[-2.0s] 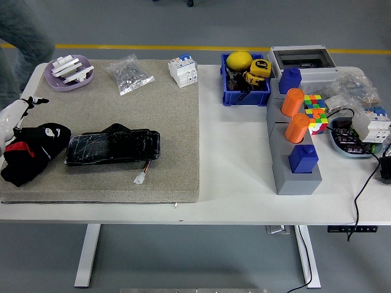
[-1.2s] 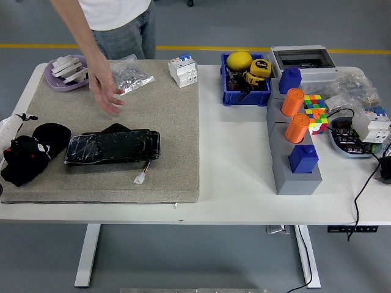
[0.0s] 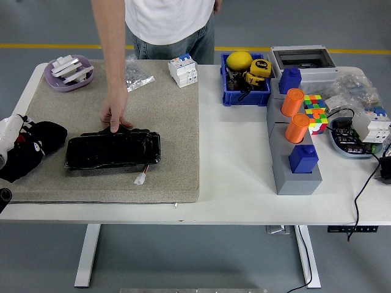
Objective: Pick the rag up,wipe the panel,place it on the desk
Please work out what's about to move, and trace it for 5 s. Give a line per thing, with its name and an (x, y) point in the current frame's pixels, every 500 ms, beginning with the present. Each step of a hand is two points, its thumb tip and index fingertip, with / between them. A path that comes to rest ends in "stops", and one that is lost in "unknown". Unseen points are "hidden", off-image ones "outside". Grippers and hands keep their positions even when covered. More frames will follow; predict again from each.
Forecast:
black rag with red patch: (30, 150) (28, 133) (48, 144) (61, 156) (93, 153) (129, 151) (145, 153) (124, 148) (95, 149) (70, 151) (56, 152)
white and black robot hand: (44, 152)/(35, 127) (42, 137)/(34, 112) (60, 146)/(50, 120) (73, 157)/(64, 131) (104, 156)/(97, 129) (142, 155)/(136, 128) (159, 157)/(153, 130) (137, 152)/(130, 124) (106, 153)/(98, 126) (82, 154)/(72, 127) (67, 154)/(56, 128)

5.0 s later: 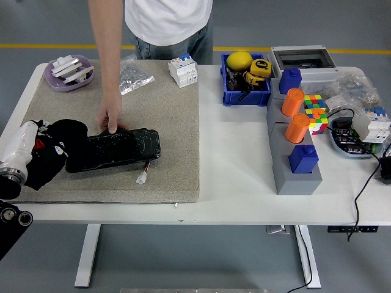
black rag with red patch: (56, 152) (83, 150) (126, 153) (146, 157) (128, 154) (101, 151) (72, 150) (58, 153) (91, 151) (128, 154) (140, 156)
white and black robot hand: (67, 154)/(56, 128) (95, 153)/(85, 126) (138, 157)/(131, 130) (158, 162)/(153, 134) (141, 159)/(134, 131) (113, 155)/(105, 128) (84, 153)/(73, 127) (71, 155)/(58, 129) (103, 154)/(92, 128) (141, 158)/(134, 131) (154, 161)/(148, 133)

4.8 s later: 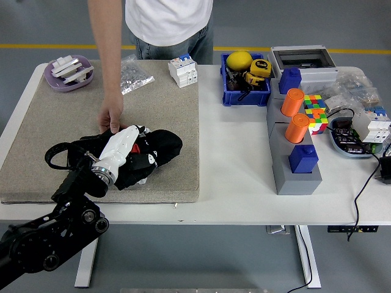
black rag with red patch: (146, 157) (132, 154) (97, 152) (71, 153) (49, 148) (36, 137) (34, 149) (35, 156) stops
white and black robot hand: (159, 162)/(153, 134) (146, 159)/(139, 131) (111, 156)/(100, 130) (84, 156)/(70, 132) (62, 150)/(45, 125) (49, 138)/(29, 115) (47, 150)/(29, 127) (48, 157)/(35, 133) (47, 156)/(38, 130) (46, 153)/(37, 124) (53, 129)/(39, 100)

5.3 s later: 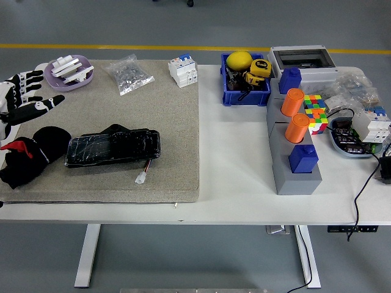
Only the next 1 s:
white and black robot hand: (64, 97)/(43, 72) (35, 74)/(34, 71) (35, 78)/(34, 74)

